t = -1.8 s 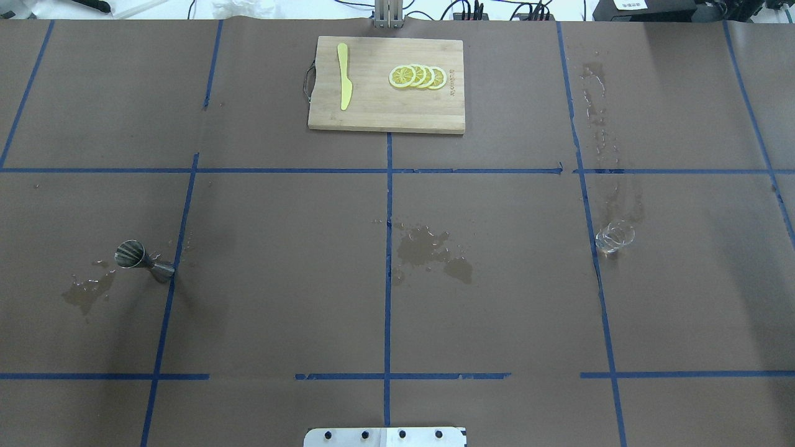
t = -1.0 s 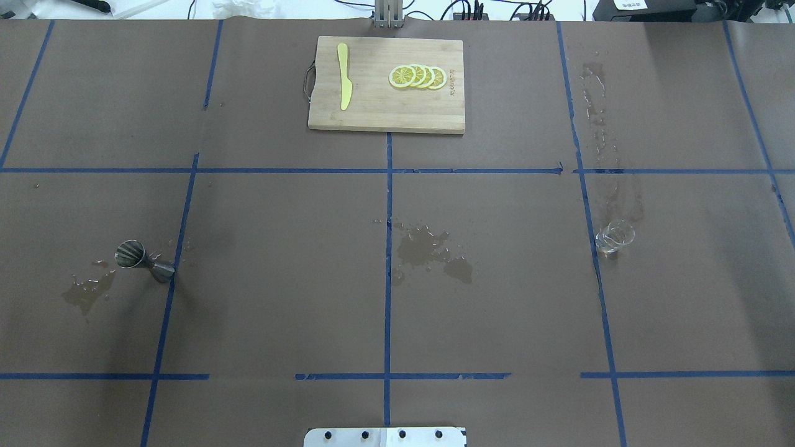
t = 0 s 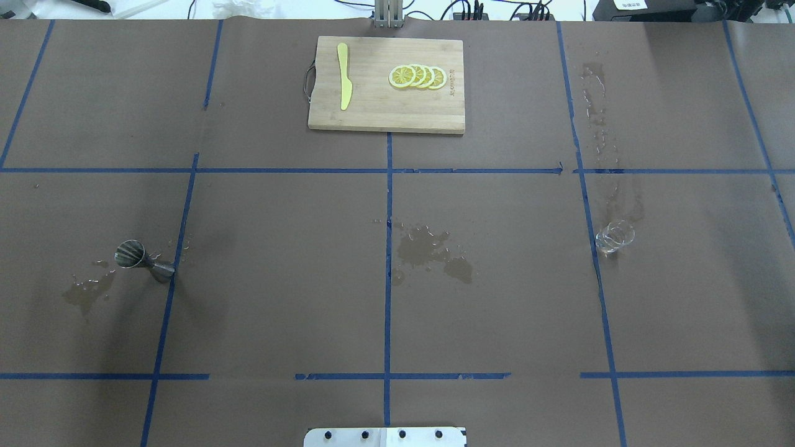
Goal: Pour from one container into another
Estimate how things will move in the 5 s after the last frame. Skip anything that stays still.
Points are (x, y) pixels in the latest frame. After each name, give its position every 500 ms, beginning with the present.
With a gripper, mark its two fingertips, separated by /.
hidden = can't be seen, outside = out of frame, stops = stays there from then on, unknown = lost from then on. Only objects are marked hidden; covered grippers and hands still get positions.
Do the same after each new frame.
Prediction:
robot's left gripper: outside outside outside outside outside/(36, 198) outside/(29, 220) (17, 207)/(61, 227) (63, 249)/(108, 260) (97, 286)/(143, 295) (117, 295)/(162, 304) (130, 298)/(174, 307)

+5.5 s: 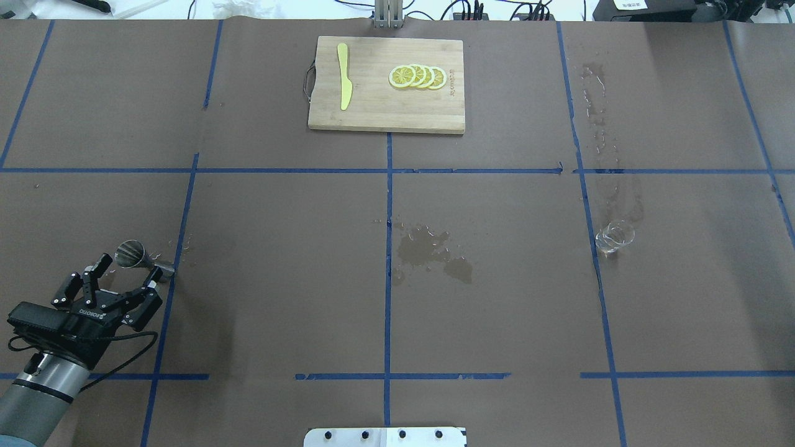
steel jigger: (145, 261) (145, 261) (145, 261) (145, 261) (145, 261) (145, 261) (145, 261) (140, 259) (136, 257) (135, 256) (145, 236)
robot's left gripper: (136, 300)/(181, 310) (153, 307)/(195, 318) (156, 307)/(197, 319) (145, 295)/(187, 306) (149, 294)/(186, 304) (158, 294)/(185, 301) (160, 295)/(186, 302) (169, 296)/(179, 299) (169, 297)/(178, 300) (168, 292)/(177, 297) (180, 272)/(186, 281)

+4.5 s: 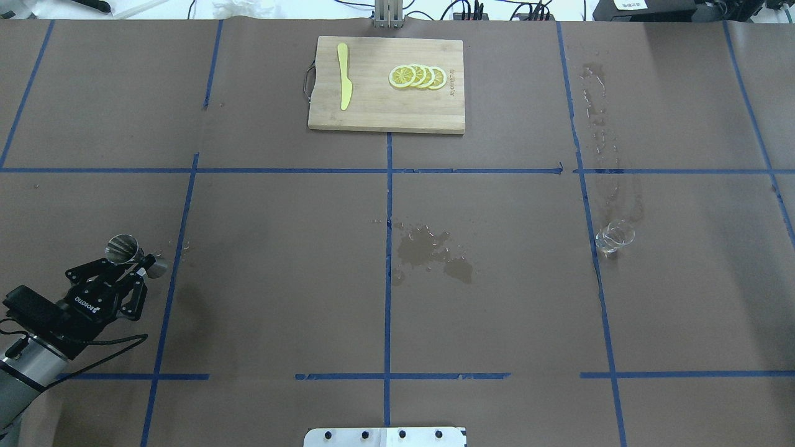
steel jigger: (135, 256) (146, 234) (224, 214) (310, 195) (364, 194) (385, 193) stops
robot's left gripper: (169, 290)/(177, 296) (182, 270)/(188, 279) (252, 243)/(255, 254) (331, 226)/(334, 236) (381, 234)/(383, 244) (399, 232)/(402, 243) stops
robot's right gripper: outside outside outside outside outside (775, 172)/outside (713, 187)/(768, 192) (695, 198)/(748, 206) (651, 211)/(704, 216) (615, 219)/(665, 223) (602, 224)/(651, 227)

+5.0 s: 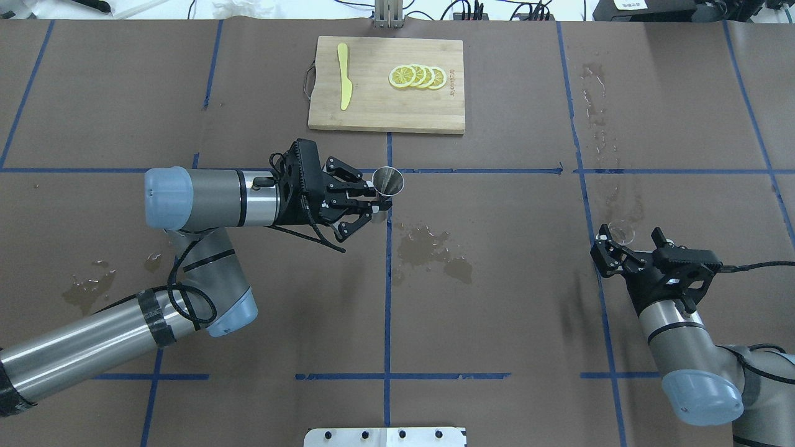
small clear glass cup: (615, 237) (615, 237) (615, 237) (615, 237) (615, 237) (615, 237) (622, 239) (619, 234) (613, 225) (601, 213) (561, 188)
robot's right gripper: (603, 223)/(652, 227) (588, 226)/(636, 229) (595, 228)/(642, 230) (596, 229)/(641, 231) (597, 229)/(640, 231) (598, 230)/(639, 232) (604, 229)/(629, 231) (602, 226)/(627, 227) (593, 217)/(620, 213) (586, 204)/(613, 196) (540, 181)/(568, 172)

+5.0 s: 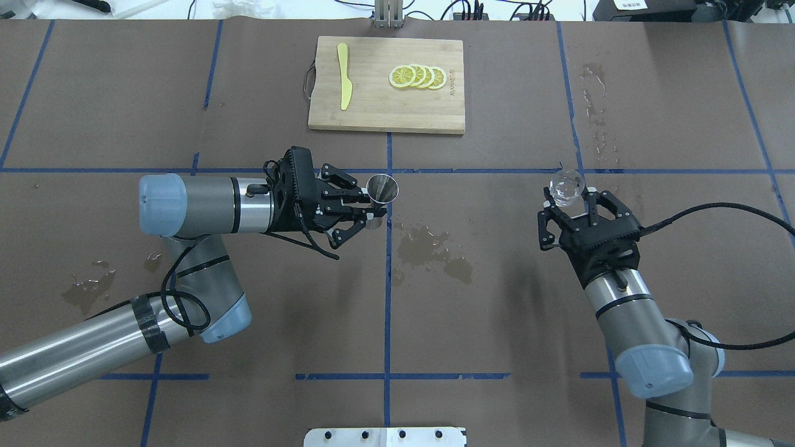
steel jigger: (380, 200) (382, 203) (384, 206) (385, 208) (386, 209) (387, 208) (390, 205) (394, 204) stops
small clear glass cup: (565, 190) (524, 170) (485, 151) (475, 149) (465, 150) (462, 159) (461, 162) (459, 166) (453, 171) (443, 176) (434, 179)
robot's left gripper: (392, 237)/(395, 247) (393, 241)/(396, 251) (396, 244)/(399, 255) (397, 247)/(400, 257) (397, 247)/(400, 257) (398, 246)/(401, 257) (400, 241)/(403, 252) (406, 241)/(409, 251) stops
robot's right gripper: (546, 184)/(574, 175) (497, 158)/(526, 148) (470, 143)/(500, 131) (458, 142)/(488, 133) (454, 148)/(484, 137) (452, 160)/(481, 148) (453, 162)/(481, 149) (451, 166)/(479, 152) (448, 169)/(475, 155) (440, 175)/(466, 159) (431, 178)/(456, 161)

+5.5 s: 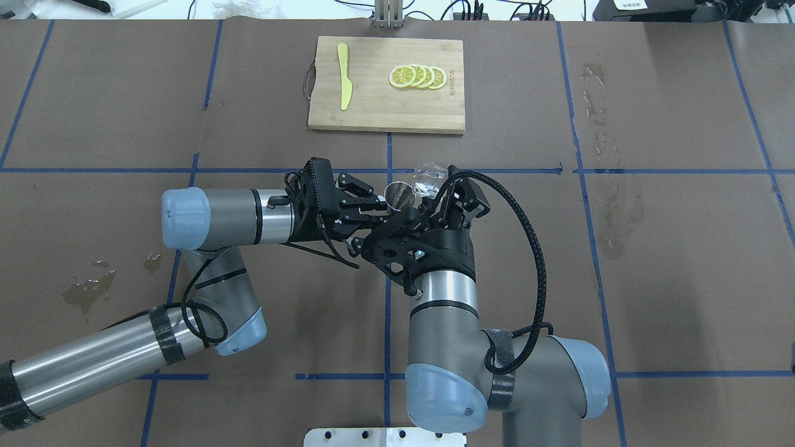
small clear glass cup: (430, 181) (425, 180) (422, 178) (422, 176) (422, 175) (422, 173) (422, 172) (422, 171) (421, 170) stops
robot's right gripper: (429, 181)/(452, 164) (425, 180)/(447, 162) (424, 177)/(443, 157) (426, 175)/(442, 155) (428, 173)/(442, 152) (429, 172)/(442, 150) (430, 171)/(442, 150) (430, 170)/(441, 148) (430, 168)/(440, 146) (429, 166)/(438, 144) (424, 161)/(436, 138)

